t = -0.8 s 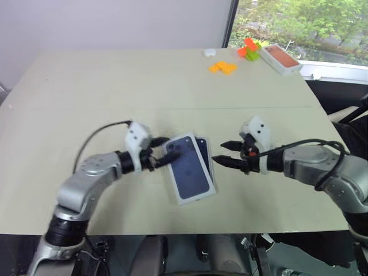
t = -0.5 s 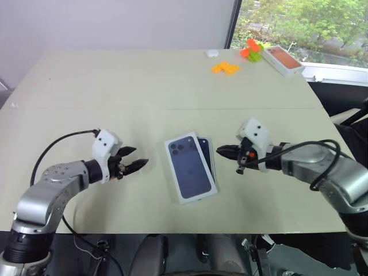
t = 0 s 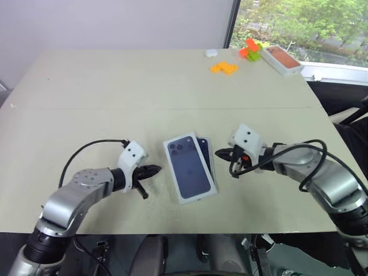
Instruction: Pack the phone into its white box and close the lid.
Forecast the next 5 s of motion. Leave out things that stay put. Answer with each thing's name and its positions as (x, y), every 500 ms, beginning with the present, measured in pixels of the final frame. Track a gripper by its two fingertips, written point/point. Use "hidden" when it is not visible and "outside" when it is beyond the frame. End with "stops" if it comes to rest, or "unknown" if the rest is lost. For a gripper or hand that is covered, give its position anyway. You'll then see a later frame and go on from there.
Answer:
white box lid with blue phone picture: (190, 168) (192, 165) (192, 162) (193, 161) (195, 162) (197, 162) stops
left gripper: (162, 168)/(159, 167) (169, 162)/(168, 161) (175, 154)/(173, 152) (175, 157)/(174, 156) (177, 158)/(175, 157) (178, 158)/(177, 157) (179, 159)/(178, 157) (178, 151)/(176, 150) (179, 139)/(178, 138) (187, 140)/(186, 139) (180, 166)/(179, 165)
right gripper: (214, 154)/(216, 152) (210, 156)/(212, 155) (209, 160)/(211, 158) (210, 158)/(212, 157) (212, 158)/(213, 156) (213, 159)/(215, 157) (214, 160)/(216, 159) (215, 152)/(216, 151) (212, 140)/(214, 139) (205, 142)/(207, 141) (207, 170)/(209, 169)

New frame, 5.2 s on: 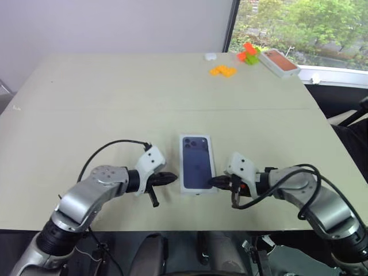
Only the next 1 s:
left gripper: (178, 177)/(176, 176) (178, 179)/(177, 178) (120, 150)/(117, 149)
right gripper: (208, 182)/(210, 181) (205, 179)/(208, 178) (242, 140)/(244, 139)

